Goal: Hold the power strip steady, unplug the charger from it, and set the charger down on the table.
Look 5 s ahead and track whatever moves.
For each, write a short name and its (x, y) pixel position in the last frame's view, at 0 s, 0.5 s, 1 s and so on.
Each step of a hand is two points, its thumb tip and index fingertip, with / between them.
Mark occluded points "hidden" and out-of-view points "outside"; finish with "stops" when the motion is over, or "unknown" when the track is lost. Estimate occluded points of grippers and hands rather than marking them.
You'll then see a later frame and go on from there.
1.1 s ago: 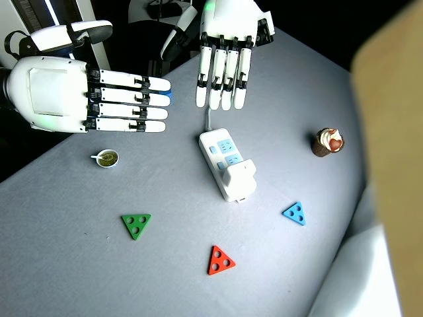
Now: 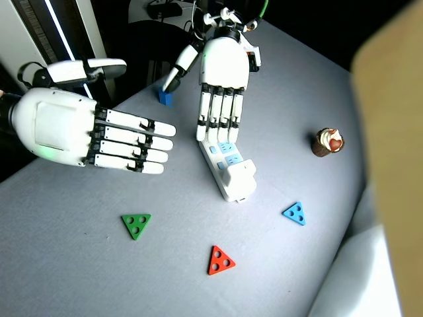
white charger: (239, 174) (239, 174) (239, 174) (239, 174) (239, 174) (239, 174) (239, 174) (239, 174) (239, 173) (238, 169) (236, 160)
left robot hand: (125, 67)/(174, 131) (152, 103)/(190, 165) (177, 138)/(206, 196) (197, 148)/(225, 201) (214, 153)/(243, 204) (228, 157)/(262, 205) (241, 156)/(275, 203) (241, 158)/(268, 195) (240, 164)/(254, 182) (239, 160)/(254, 177) (233, 153)/(249, 170)
right robot hand: (166, 91)/(200, 139) (170, 101)/(204, 148) (170, 111)/(203, 157) (170, 112)/(204, 158) (170, 112)/(205, 158) (170, 112)/(206, 157) stops

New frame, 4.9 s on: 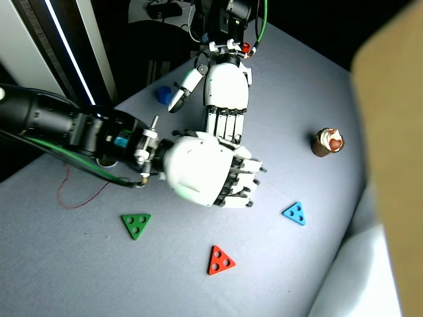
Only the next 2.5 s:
white charger: (236, 160) hidden hidden (182, 209) stops
left robot hand: (235, 151)/(251, 169) (208, 167)/(226, 178) (189, 173)/(209, 177) (180, 163)/(206, 162) (150, 115)/(193, 132) (134, 90)/(183, 143)
right robot hand: (171, 111)/(208, 156) (171, 111)/(208, 156) (171, 111)/(208, 156) (171, 110)/(209, 156) (175, 107)/(213, 153) (180, 91)/(225, 140)

